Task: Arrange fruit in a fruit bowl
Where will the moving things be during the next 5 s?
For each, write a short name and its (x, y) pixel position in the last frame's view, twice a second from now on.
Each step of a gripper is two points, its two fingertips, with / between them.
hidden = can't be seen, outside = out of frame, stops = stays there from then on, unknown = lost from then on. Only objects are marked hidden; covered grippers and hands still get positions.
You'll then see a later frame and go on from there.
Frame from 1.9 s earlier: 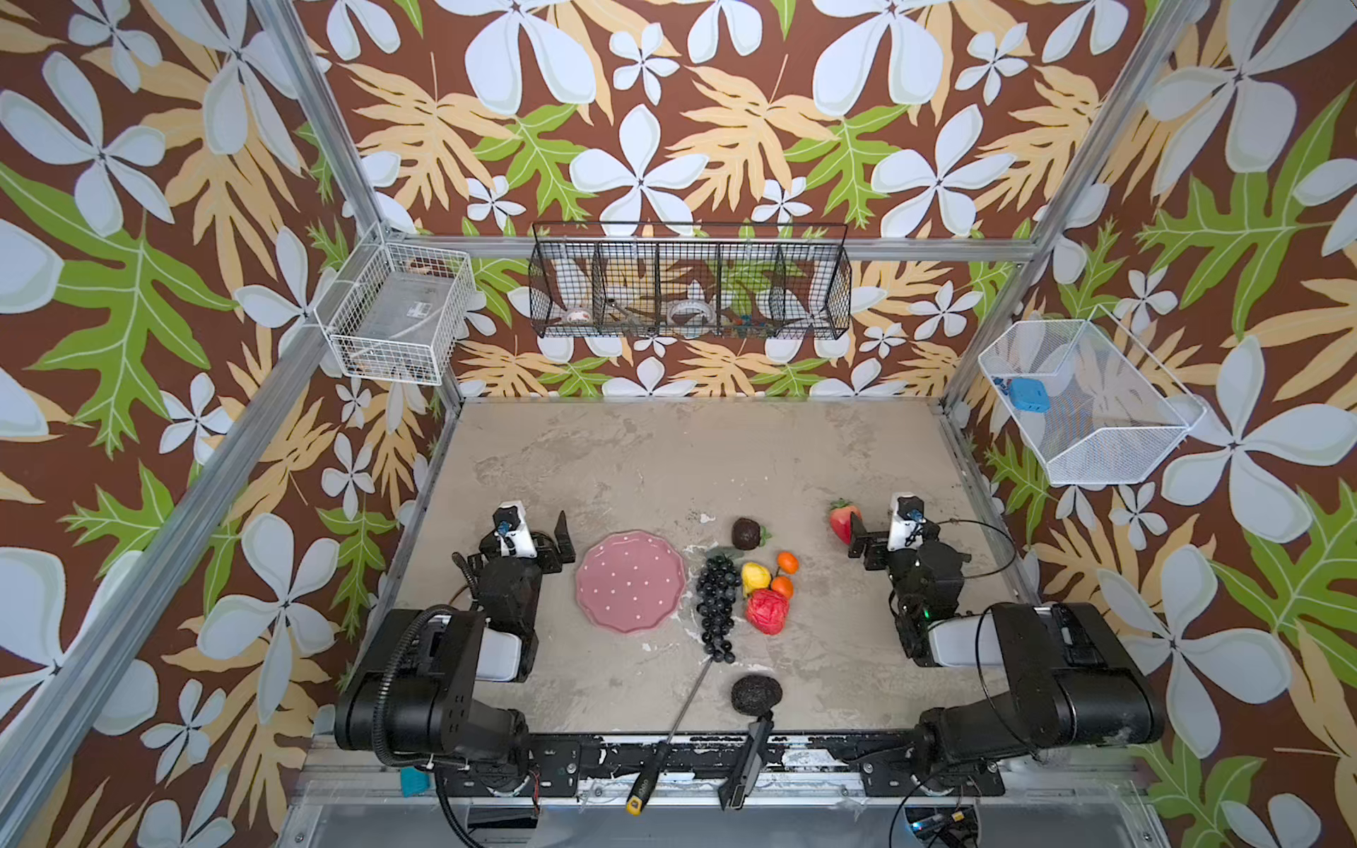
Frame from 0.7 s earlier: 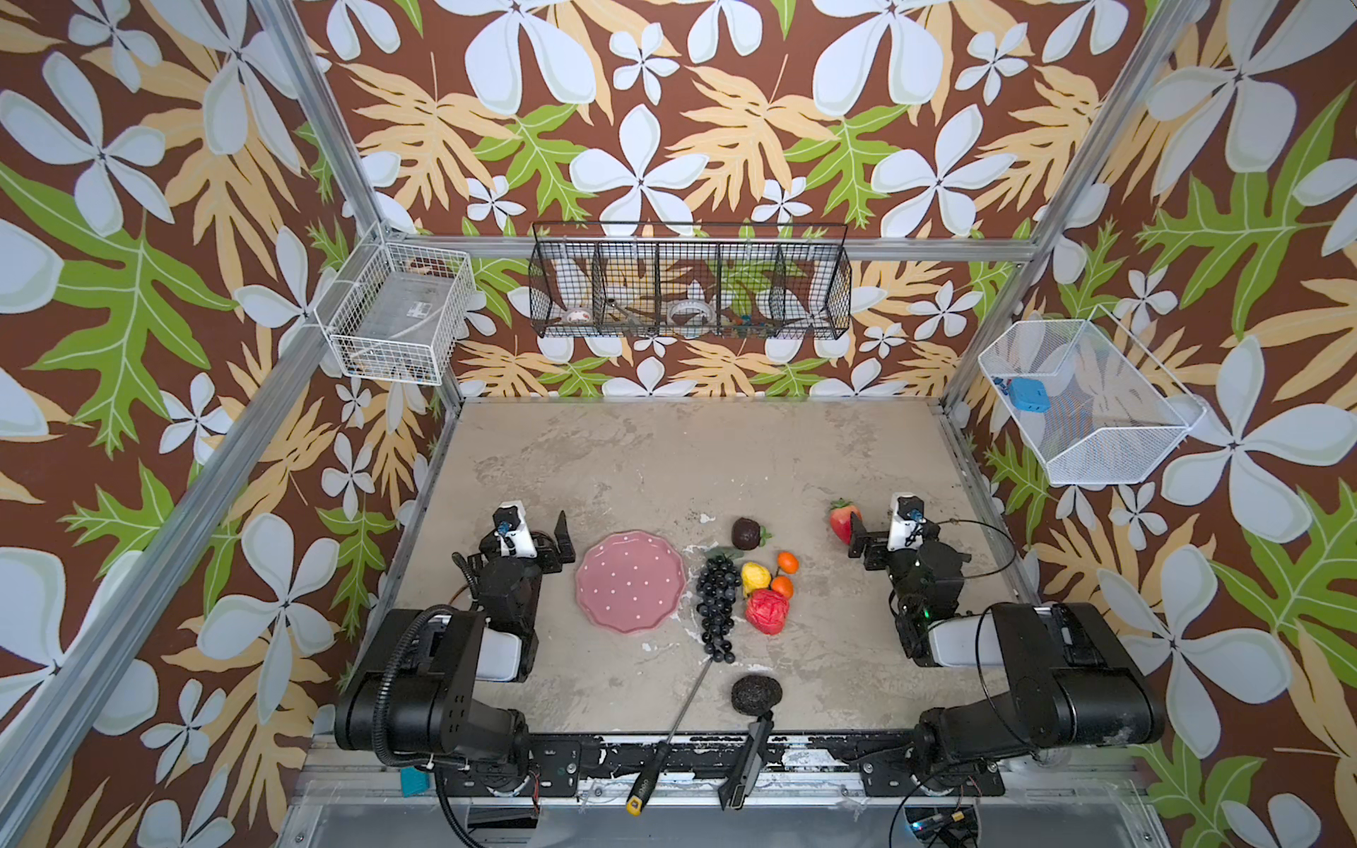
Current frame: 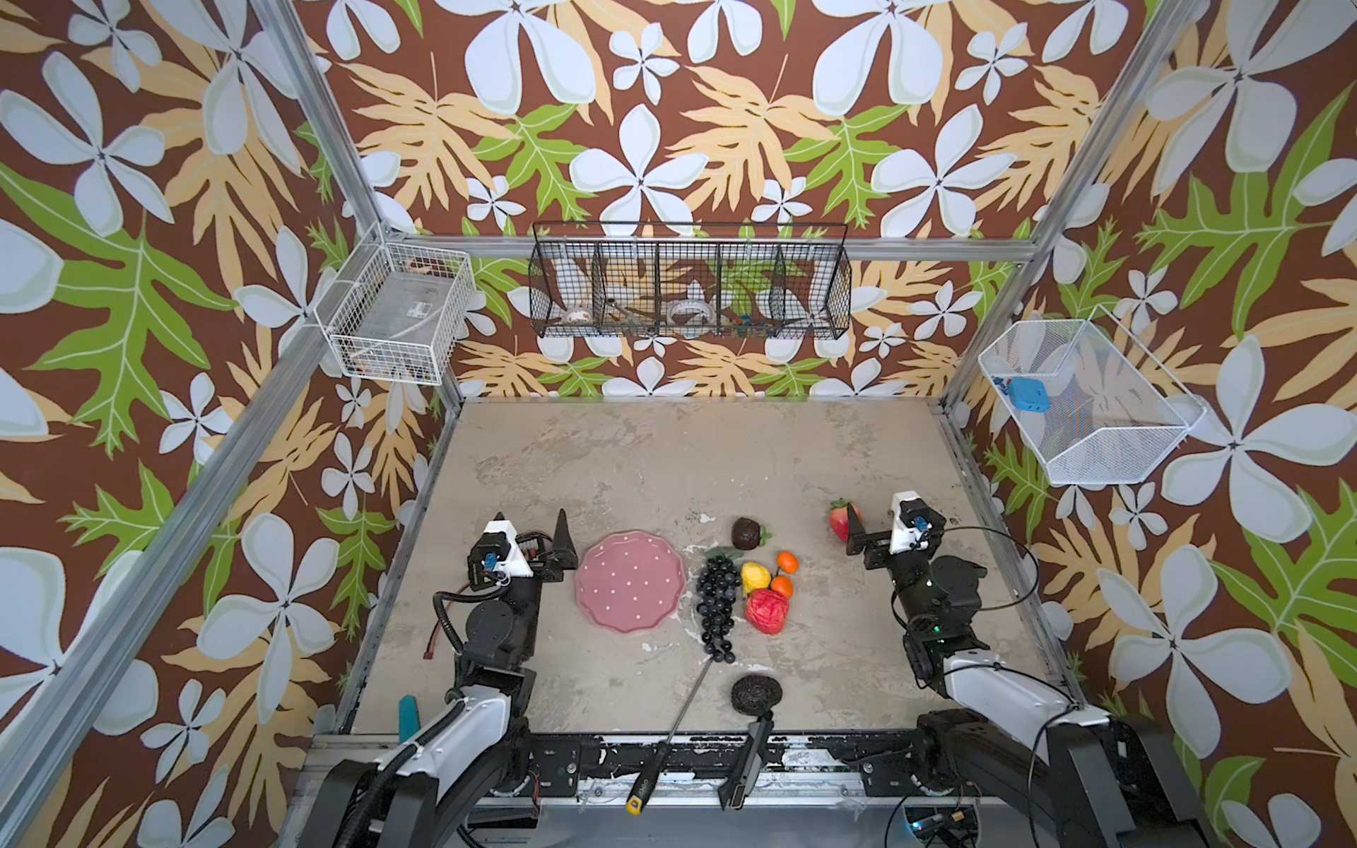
red strawberry: (844, 522) (844, 522) (844, 522) (844, 522) (844, 522) (844, 522) (844, 522) (844, 522) hidden (802, 502) (746, 529)
robot's left gripper: (502, 514)/(560, 511) (515, 505)/(552, 483) (562, 532)/(596, 514) (604, 550)/(642, 541) (599, 552)/(638, 544) (598, 554)/(638, 546) (596, 555)/(637, 548) (596, 555)/(636, 547) (596, 556)/(637, 548) (607, 548)/(648, 540) (632, 524)/(666, 522)
robot's right gripper: (850, 505)/(907, 496) (866, 465)/(920, 467) (876, 487)/(924, 507) (836, 509)/(885, 521) (825, 505)/(875, 515) (821, 515)/(866, 522) (822, 522)/(856, 527) (822, 520)/(852, 524) (820, 518)/(849, 521) (783, 508)/(811, 505) (725, 544)/(749, 527)

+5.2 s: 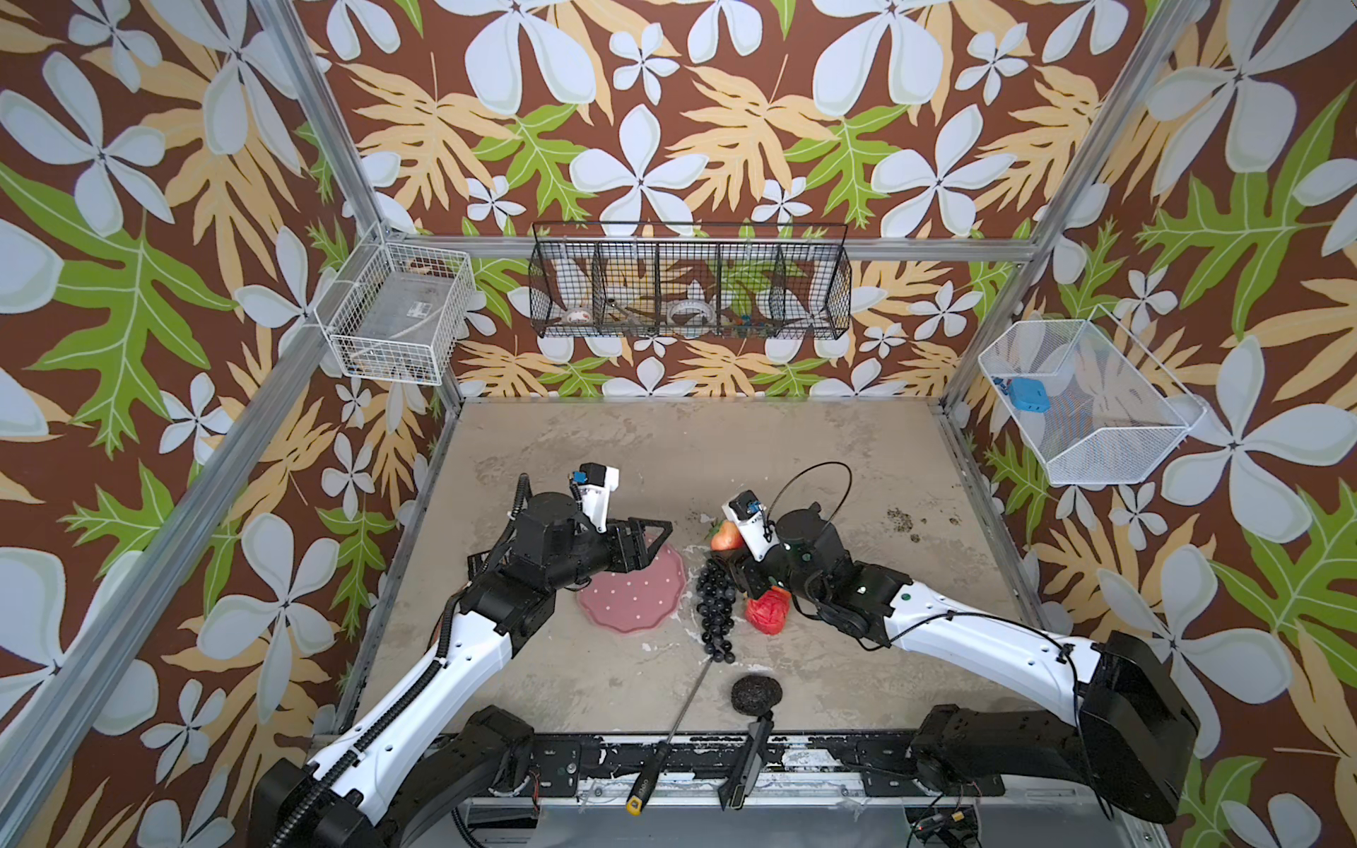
red strawberry: (727, 538) (698, 555) (685, 560) (681, 560) (681, 560) (667, 549) (625, 526) (595, 538) (591, 548) (588, 556) (594, 560)
robot's left gripper: (644, 526)/(671, 526) (658, 535)/(674, 536) (663, 540)/(673, 540) (666, 541)/(671, 541) (668, 542)/(670, 542) (661, 534)/(662, 534) (605, 517)/(607, 516) (579, 532)/(581, 531) (577, 549)/(579, 548) stops
robot's right gripper: (714, 553)/(736, 533) (685, 570)/(706, 546) (674, 575)/(694, 549) (670, 574)/(690, 549) (671, 574)/(691, 549) (667, 578)/(701, 537) (714, 561)/(758, 528) (720, 566)/(765, 535) stops

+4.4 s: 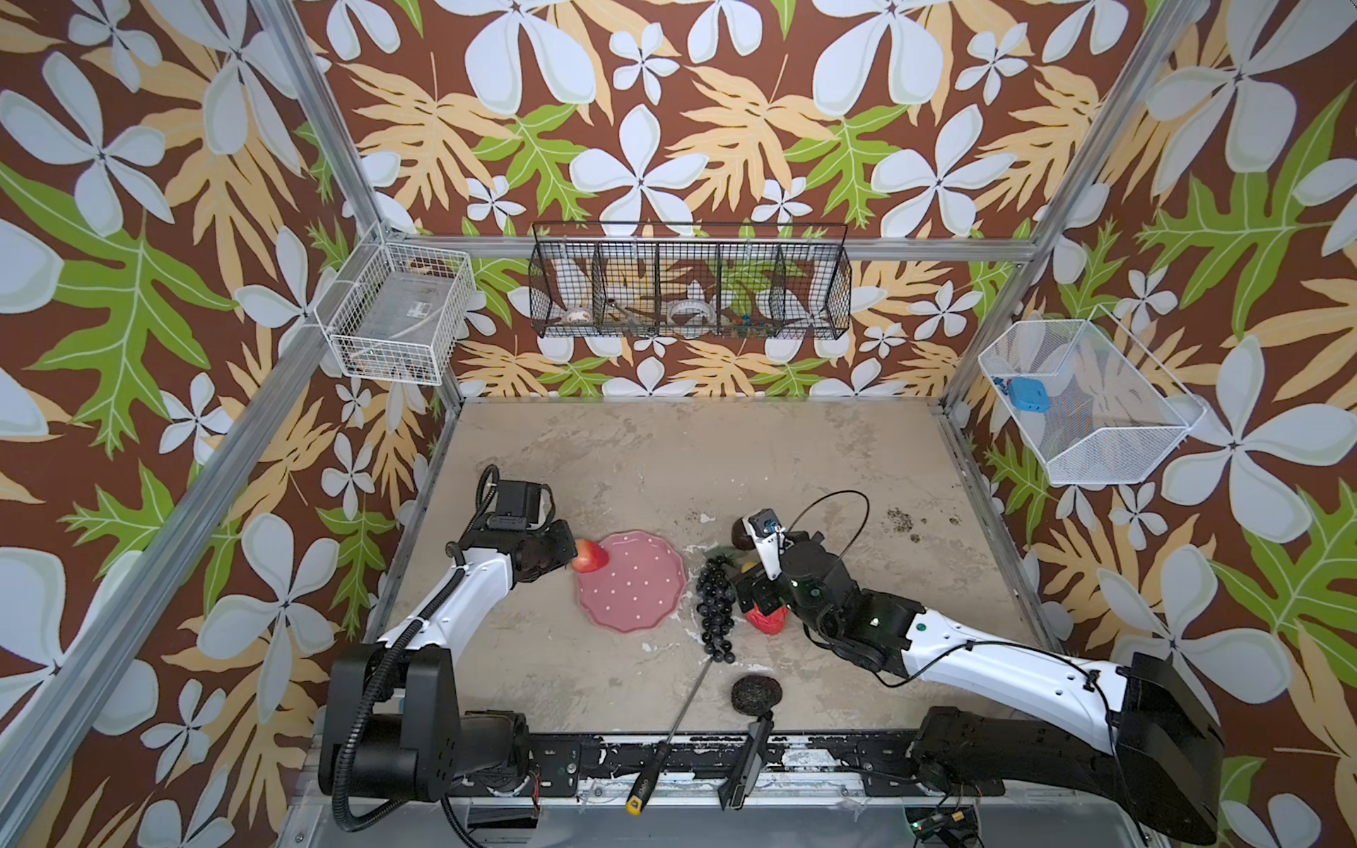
robot's left gripper: (566, 549)/(568, 548) (573, 553)/(576, 552) (572, 553)/(579, 550) (553, 529)/(575, 521) (558, 522)/(587, 515) stops
robot's right gripper: (725, 567)/(771, 537) (725, 567)/(771, 538) (725, 565)/(773, 537) (760, 537)/(811, 522) (779, 544)/(823, 540) (760, 535)/(802, 531) (739, 530)/(778, 521) stops

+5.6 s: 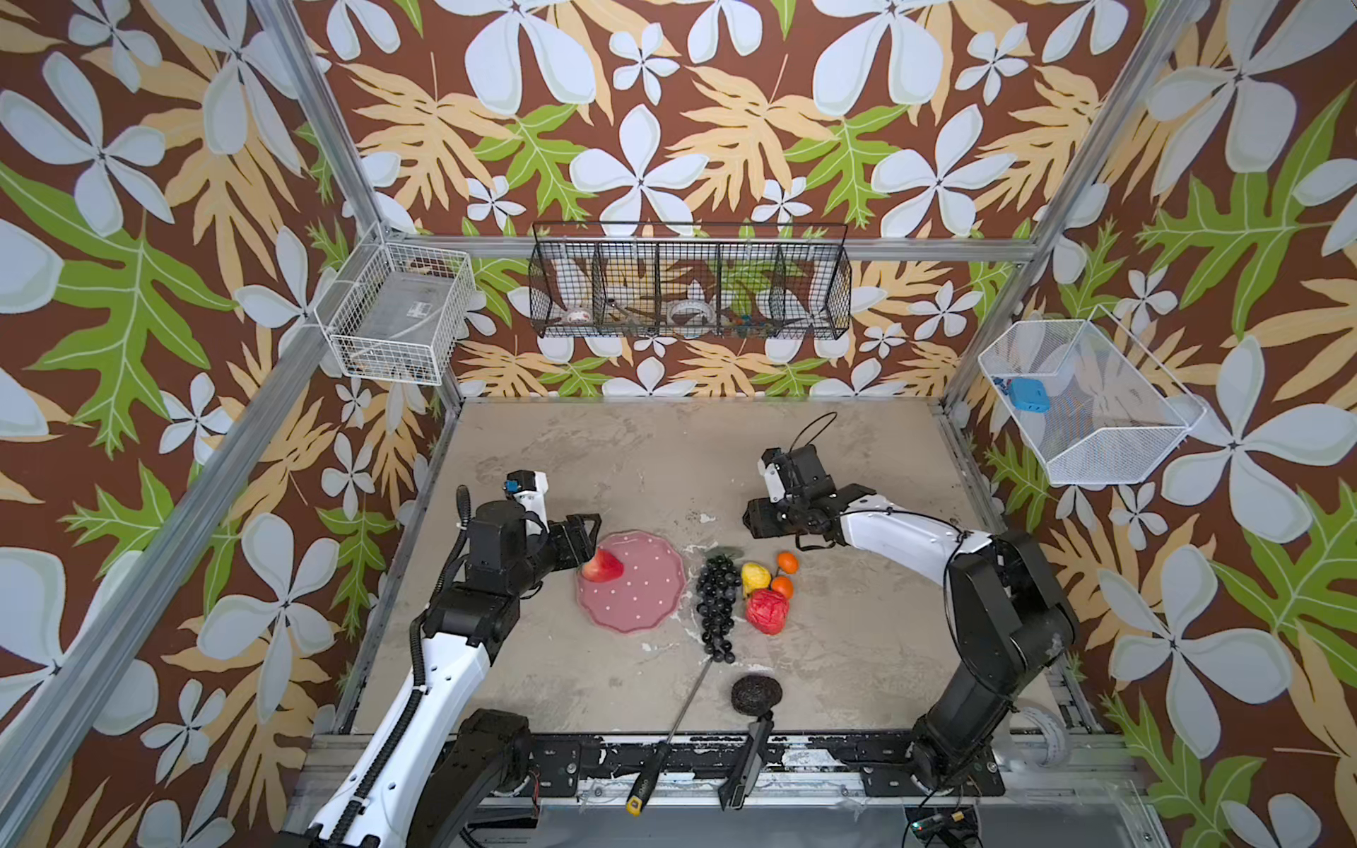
dark mangosteen with green cap: (757, 519) (759, 488) (748, 484) (739, 487) (735, 489) (733, 488) (731, 488) (728, 489) (704, 505) hidden hidden
robot's left gripper: (568, 525)/(600, 518) (648, 527)/(670, 524) (711, 525)/(725, 529) (728, 517)/(735, 519) (731, 516)/(738, 517) (732, 515)/(738, 516) (735, 516)/(738, 517) (732, 516)/(735, 517) (703, 530)/(707, 531) (653, 519)/(657, 520) (616, 531)/(619, 535)
robot's right gripper: (745, 520)/(772, 516) (751, 481)/(767, 492) (748, 472)/(755, 488) (739, 475)/(745, 493) (734, 478)/(739, 496) (732, 478)/(737, 495) (730, 477)/(735, 494) (725, 472)/(735, 497) (746, 481)/(776, 502) (797, 523)/(842, 530) (804, 536)/(850, 540)

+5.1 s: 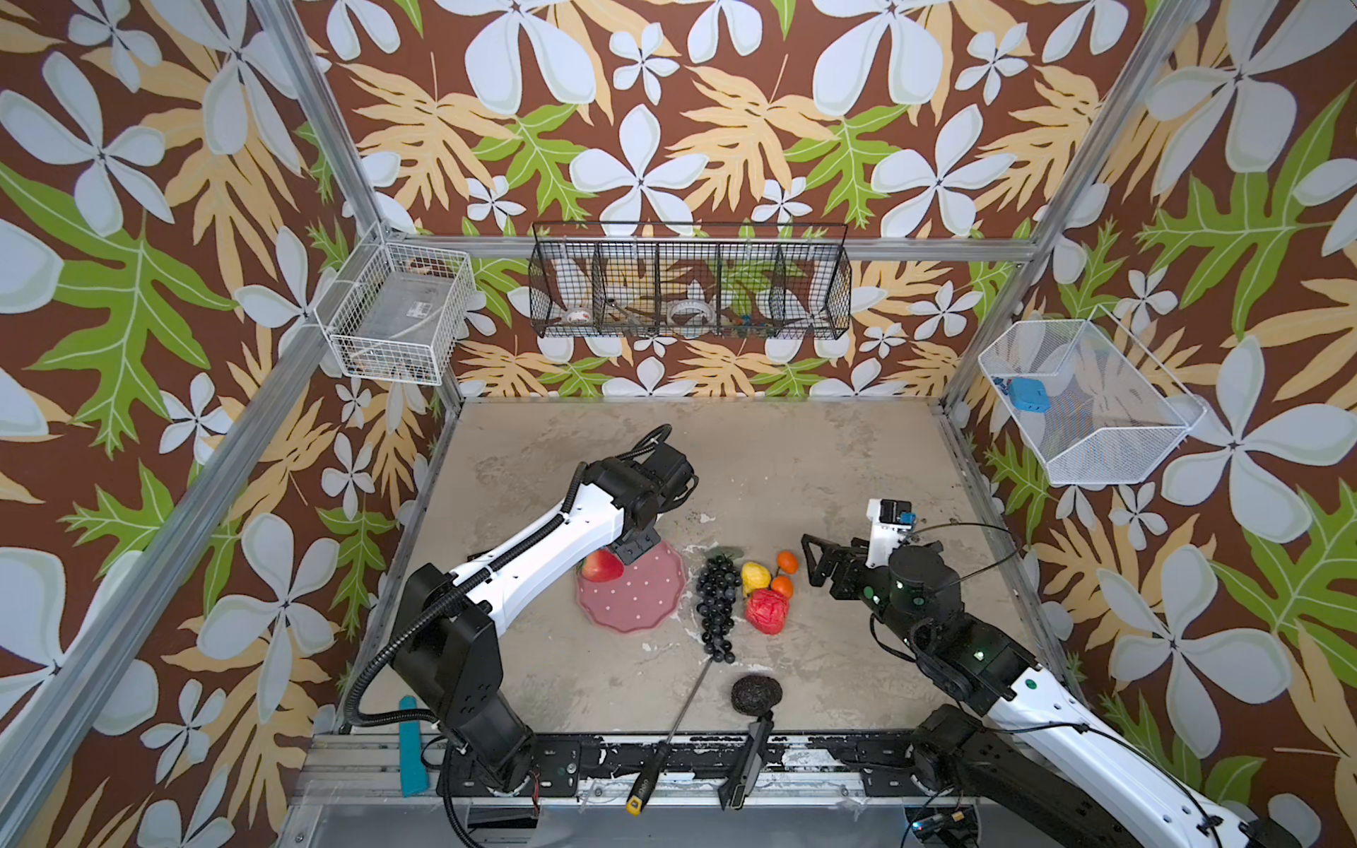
robot's left gripper: (616, 533)/(619, 537) (606, 538)/(607, 543) (611, 542)/(612, 547) (612, 547)/(613, 552) (611, 544)/(613, 548) (612, 532)/(617, 549) (620, 516)/(631, 547) (616, 511)/(661, 552) (582, 521)/(641, 532) (560, 523)/(621, 526) (559, 522)/(620, 525)
robot's right gripper: (804, 538)/(850, 542) (805, 549)/(851, 551) (805, 551)/(851, 553) (805, 551)/(850, 553) (804, 551)/(850, 554) (803, 551)/(849, 554) (803, 550)/(849, 552) (787, 561)/(833, 557) (770, 622)/(814, 623) (738, 687)/(783, 697) (725, 696)/(771, 717)

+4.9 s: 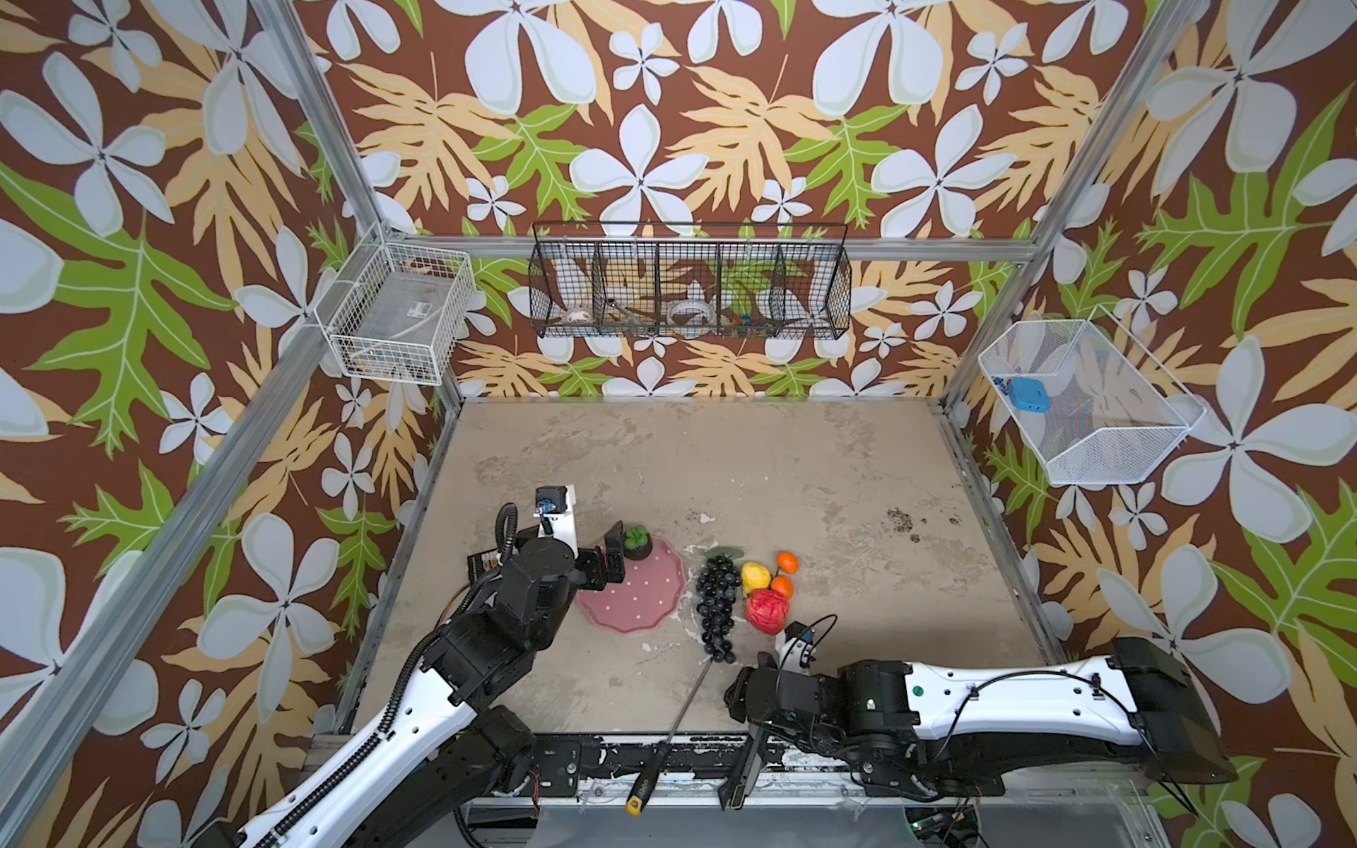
dark avocado: (755, 693) (755, 693) (749, 693) (745, 693) (741, 693) (737, 692) (731, 678) (715, 632) (673, 593) (662, 581) hidden
robot's left gripper: (559, 522)/(620, 525) (562, 522)/(623, 527) (564, 523)/(624, 527) (562, 523)/(622, 527) (561, 523)/(622, 527) (560, 523)/(620, 527) (561, 522)/(621, 527) (551, 521)/(613, 523) (509, 523)/(572, 518) stops
robot's right gripper: (727, 696)/(773, 717) (731, 683)/(773, 708) (726, 673)/(766, 694) (723, 679)/(762, 697) (722, 677)/(755, 693) (719, 678)/(753, 694) (719, 667)/(749, 680) (694, 615)/(726, 617) (651, 565)/(682, 557) stops

